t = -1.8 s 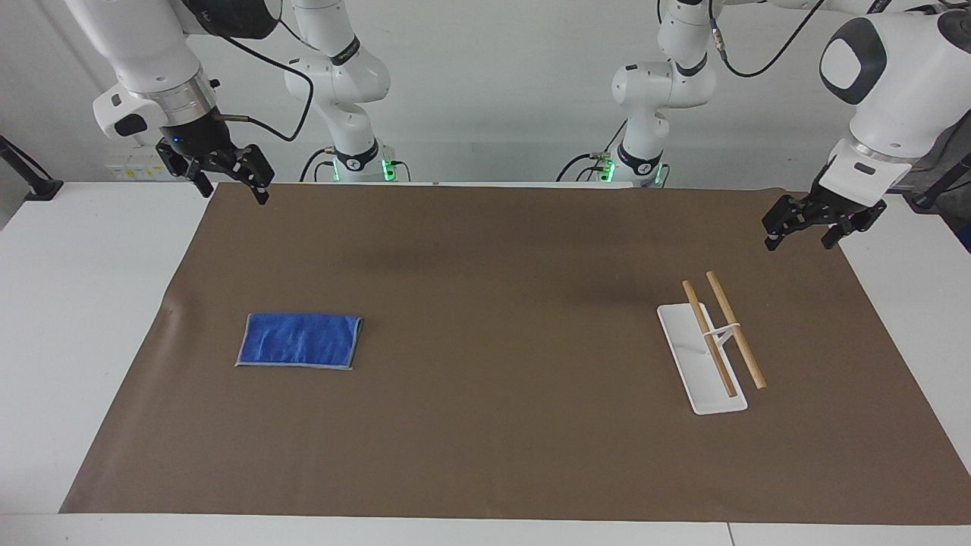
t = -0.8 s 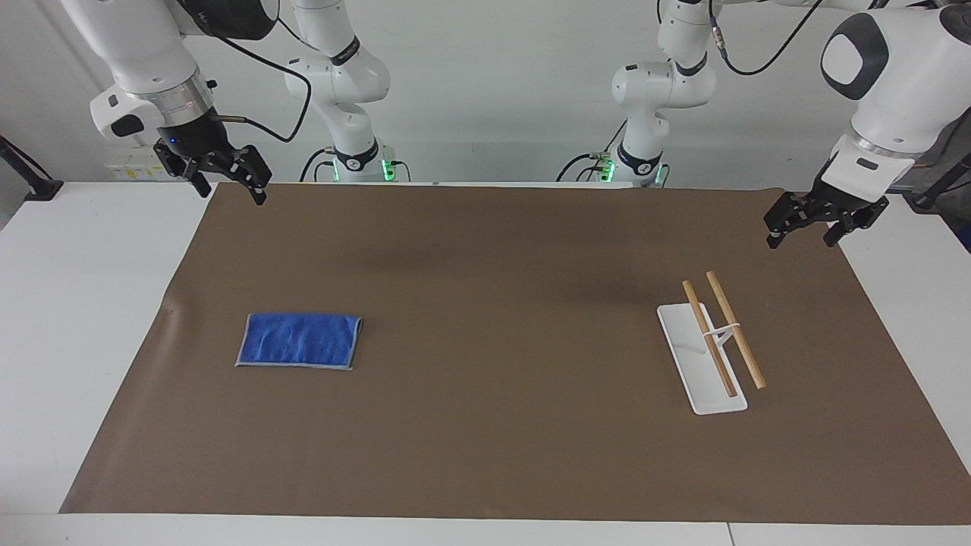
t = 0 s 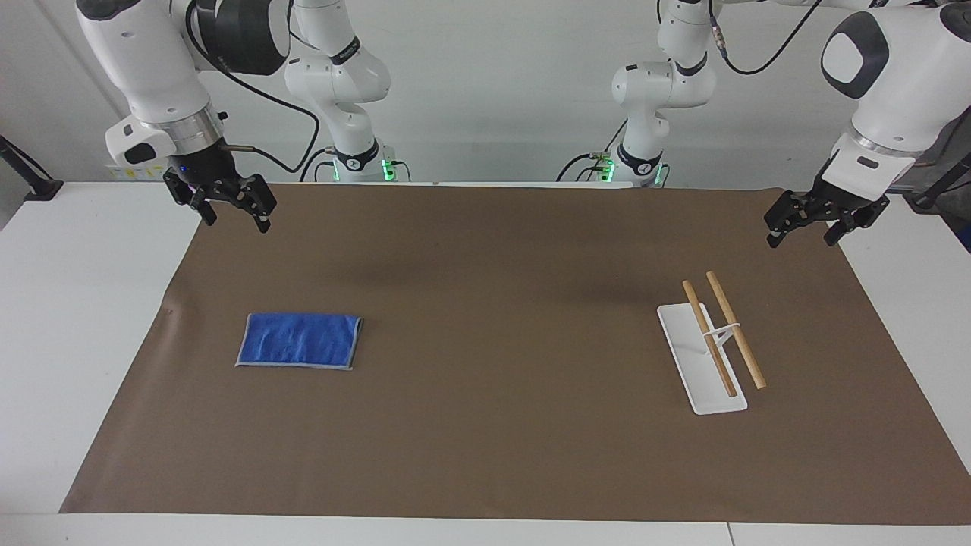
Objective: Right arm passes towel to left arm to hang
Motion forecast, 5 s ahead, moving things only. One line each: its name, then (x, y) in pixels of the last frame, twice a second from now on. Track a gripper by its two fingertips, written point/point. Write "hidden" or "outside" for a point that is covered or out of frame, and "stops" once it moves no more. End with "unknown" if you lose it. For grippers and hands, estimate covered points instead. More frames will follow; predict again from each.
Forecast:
blue towel: (299, 341) (299, 341) (299, 341) (299, 341) (299, 341) (300, 341) (300, 343) (303, 344) (331, 344) (381, 342) (454, 321)
robot's left gripper: (776, 243)/(829, 241) (783, 246)/(835, 243) (783, 247)/(835, 243) (787, 247)/(838, 242) (787, 247)/(838, 242) (787, 247)/(838, 242) (786, 247)/(838, 242) (786, 247)/(837, 242) (784, 253)/(832, 247) (770, 272)/(799, 259) (761, 289)/(767, 269)
robot's right gripper: (219, 236)/(268, 243) (221, 268)/(266, 276) (226, 299)/(271, 304) (234, 324)/(277, 328) (248, 338)/(289, 341) (255, 341)/(295, 344) (270, 344)/(283, 345) (273, 344)/(280, 344) (302, 339)/(309, 339) (370, 332)/(377, 333) (437, 313)/(442, 315)

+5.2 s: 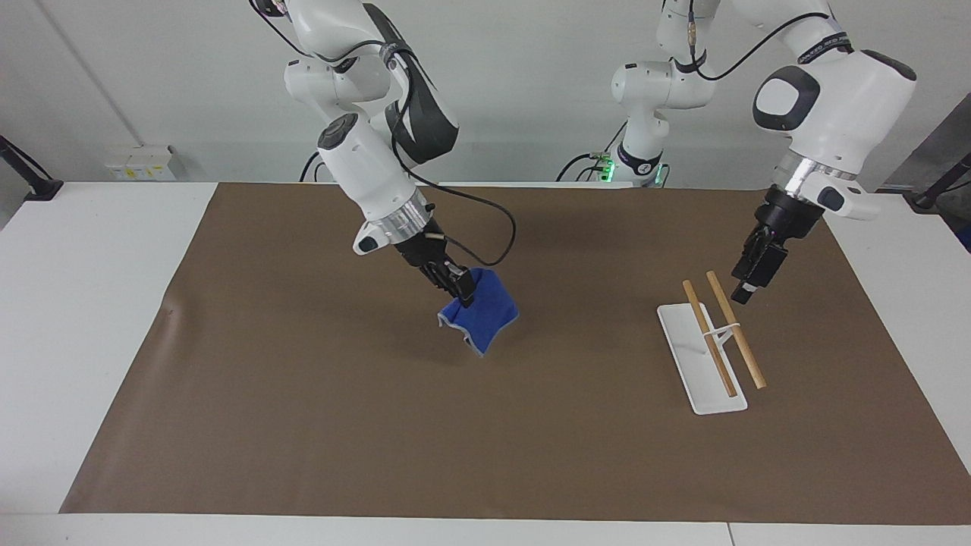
blue towel: (481, 309) (527, 298) (553, 293) (575, 294) stops
robot's left gripper: (739, 300)/(738, 278) (699, 322)/(686, 297) (673, 332)/(654, 306) (663, 331)/(636, 303) (653, 329)/(625, 301) (632, 324)/(611, 293) (624, 317)/(609, 285) (630, 315)/(608, 282) (635, 320)/(610, 288) (618, 314)/(610, 303) (614, 309)/(613, 308)
robot's right gripper: (465, 303)/(470, 305) (508, 290)/(511, 292) (532, 285)/(534, 288) (556, 289)/(559, 292) (565, 289)/(568, 292) stops

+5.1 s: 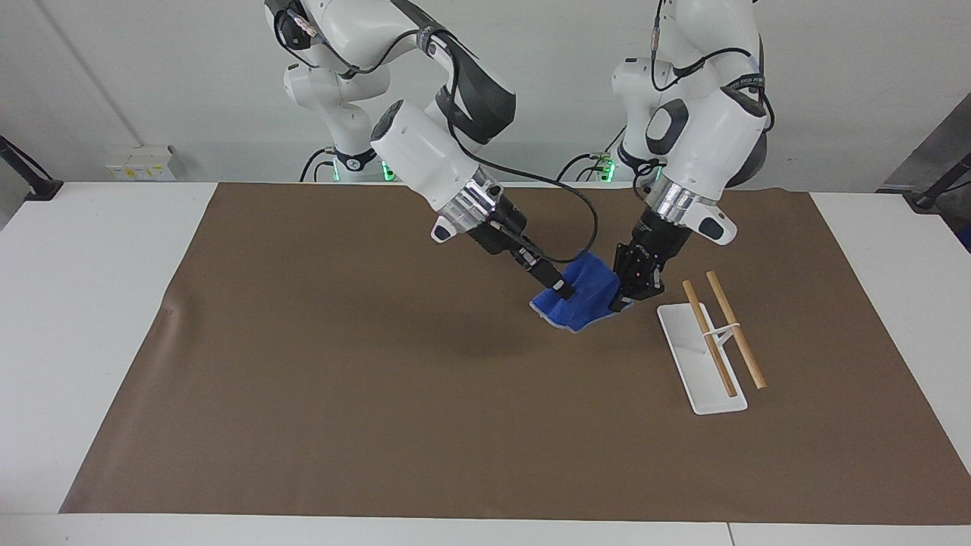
blue towel: (580, 293) (618, 320) (629, 324) (687, 328) (724, 326) (730, 331) (727, 336) (728, 339) (724, 340) stops
robot's left gripper: (614, 309)/(613, 308) (620, 311)/(620, 310) (656, 317)/(655, 316) (713, 319)/(713, 319) (777, 310)/(777, 309) (780, 321)/(780, 321) (777, 332)/(777, 331) (796, 342)/(796, 342) (779, 354)/(779, 353) (764, 365)/(767, 360) (790, 367)/(799, 346)
robot's right gripper: (564, 288)/(568, 294) (541, 283)/(560, 301) (436, 262)/(466, 278) (319, 256)/(362, 263) (280, 254)/(329, 257) (252, 233)/(302, 238) (237, 223)/(287, 229) stops

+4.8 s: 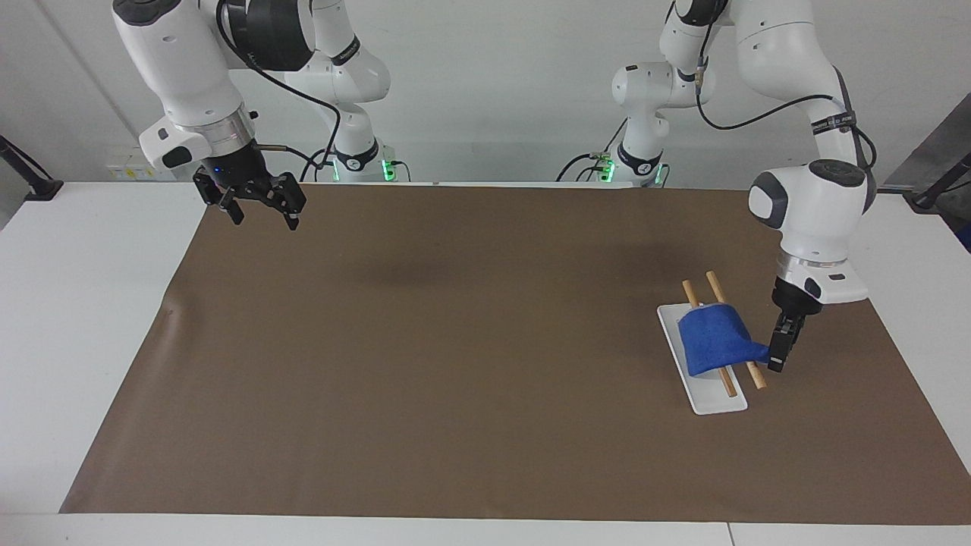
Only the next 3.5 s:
robot's left gripper: (777, 368)/(786, 349) (810, 365)/(820, 343) (827, 346)/(845, 326) (816, 318)/(844, 303) (799, 291)/(831, 278) (809, 245)/(846, 233) (778, 236)/(826, 224) (769, 236)/(817, 224)

